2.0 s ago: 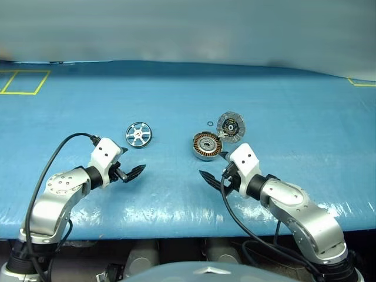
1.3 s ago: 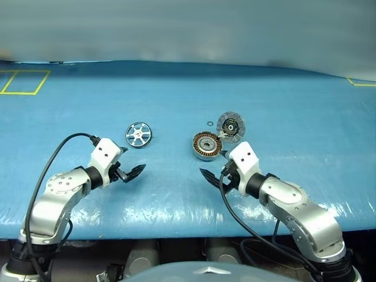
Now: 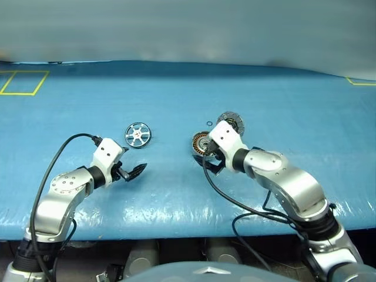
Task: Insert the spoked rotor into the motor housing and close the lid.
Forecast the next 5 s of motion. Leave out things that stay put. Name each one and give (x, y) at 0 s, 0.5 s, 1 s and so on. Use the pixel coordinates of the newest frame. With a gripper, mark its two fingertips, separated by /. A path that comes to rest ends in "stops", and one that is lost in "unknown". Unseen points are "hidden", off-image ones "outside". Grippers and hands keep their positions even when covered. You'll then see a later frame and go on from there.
motor housing: (207, 146) (207, 146) (206, 146) (195, 153) (175, 166) (169, 172) stops
round motor lid: (231, 127) (231, 127) (229, 128) (220, 134) (201, 146) (189, 146) hidden (189, 146) stops
left gripper: (129, 149)/(147, 163) (132, 152)/(150, 168) (138, 155)/(155, 174) (140, 159)/(156, 179) (135, 160)/(152, 179) (135, 159)/(152, 178) (136, 160)/(152, 179) (137, 157)/(154, 177) (142, 156)/(157, 177) (144, 157)/(160, 177) (145, 159)/(163, 179)
right gripper: (192, 155)/(209, 139) (192, 158)/(207, 140) (193, 159)/(205, 143) (185, 162)/(195, 150) (167, 176)/(176, 164) (154, 193)/(166, 166) (147, 164)/(164, 142) (215, 86)/(244, 78) (234, 101)/(258, 97) (205, 116)/(223, 113) (196, 124)/(210, 118)

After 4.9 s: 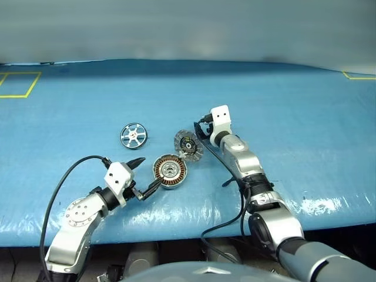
small black ring: (206, 123) hidden hidden hidden hidden (178, 170) (170, 168) stops
right gripper: (196, 124)/(210, 118) (198, 124)/(209, 120) (202, 122)/(207, 120) (213, 142)/(216, 140) (217, 167)/(220, 165) (186, 173)/(189, 168) (168, 169)/(171, 167) stops

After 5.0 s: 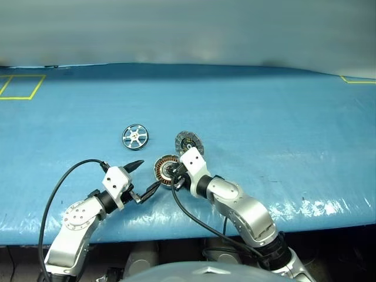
left gripper: (144, 160)/(162, 181) (144, 161)/(162, 182) (145, 160)/(162, 180) (144, 161)/(162, 181) (144, 162)/(162, 182) (144, 163)/(162, 182) (145, 164)/(162, 183) (145, 164)/(163, 183) (146, 166)/(164, 184) (146, 166)/(164, 184) (137, 156)/(157, 173)

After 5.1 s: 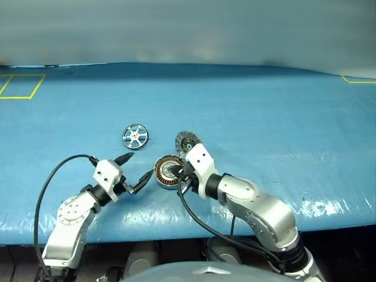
spoked rotor: (135, 137) (135, 137) (135, 137) (135, 137) (135, 137) (136, 136) (135, 135) (134, 134) (132, 141) (143, 146) (159, 153)
left gripper: (134, 153)/(154, 170) (116, 127)/(137, 142) (123, 135)/(132, 142) (128, 131)/(135, 141) (128, 134)/(135, 144) (130, 132)/(136, 142) (131, 130)/(137, 140) (130, 130)/(136, 139) (128, 137)/(133, 145) (139, 141)/(142, 153) (155, 146)/(155, 158)
right gripper: (169, 169)/(170, 167) (171, 166)/(173, 164) (169, 167)/(171, 165) (169, 167)/(171, 166) (171, 168)/(172, 166) (174, 172)/(176, 170) (176, 173)/(177, 171) (180, 175)/(182, 173) (191, 176)/(193, 174) (194, 180)/(196, 178) (193, 181)/(195, 179)

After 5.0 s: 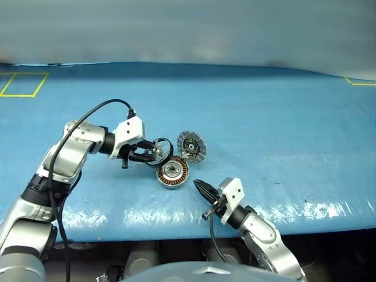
round motor lid: (192, 146) (192, 146) (192, 146) (192, 146) (192, 146) (192, 146) (192, 146) (192, 146) (192, 146) (177, 159) (170, 170)
spoked rotor: (159, 153) (174, 162) (174, 164) (172, 164) (172, 165) (173, 169) (173, 169) (173, 169) (173, 169) (171, 170) hidden
left gripper: (155, 146)/(155, 158) (172, 154)/(169, 168) (172, 156)/(169, 170) (170, 156)/(167, 171) (169, 157)/(166, 172) (173, 154)/(169, 180) (164, 159)/(164, 162) (165, 170)/(166, 172) (159, 173)/(160, 175) (156, 174)/(157, 176) (152, 173)/(154, 175)
right gripper: (193, 181)/(195, 179) (191, 182)/(193, 180) (190, 182)/(192, 180) (190, 181)/(192, 180) (190, 181)/(192, 179) (190, 181)/(192, 179) (203, 172)/(205, 170) (209, 142)/(211, 140) (196, 134)/(199, 132) (172, 149)/(173, 147) (164, 162)/(168, 159)

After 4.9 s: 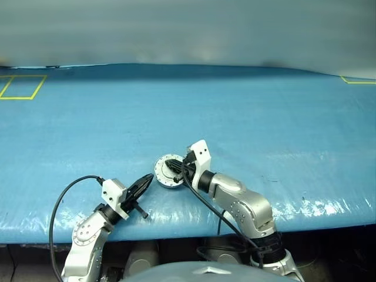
left gripper: (152, 173)/(154, 176) (153, 172)/(155, 174) (154, 171)/(156, 173) (153, 173)/(155, 175) (151, 173)/(153, 176) (150, 173)/(152, 175) (150, 172)/(152, 175) (151, 172)/(153, 175) (151, 172)/(153, 175) (153, 168)/(155, 171) (157, 159)/(157, 162)
right gripper: (164, 162)/(166, 160) (163, 162)/(174, 153) (162, 161)/(181, 145) (157, 172)/(174, 153) (158, 173)/(174, 155) (160, 173)/(176, 156) (160, 171)/(175, 156) (160, 170)/(174, 155) stops

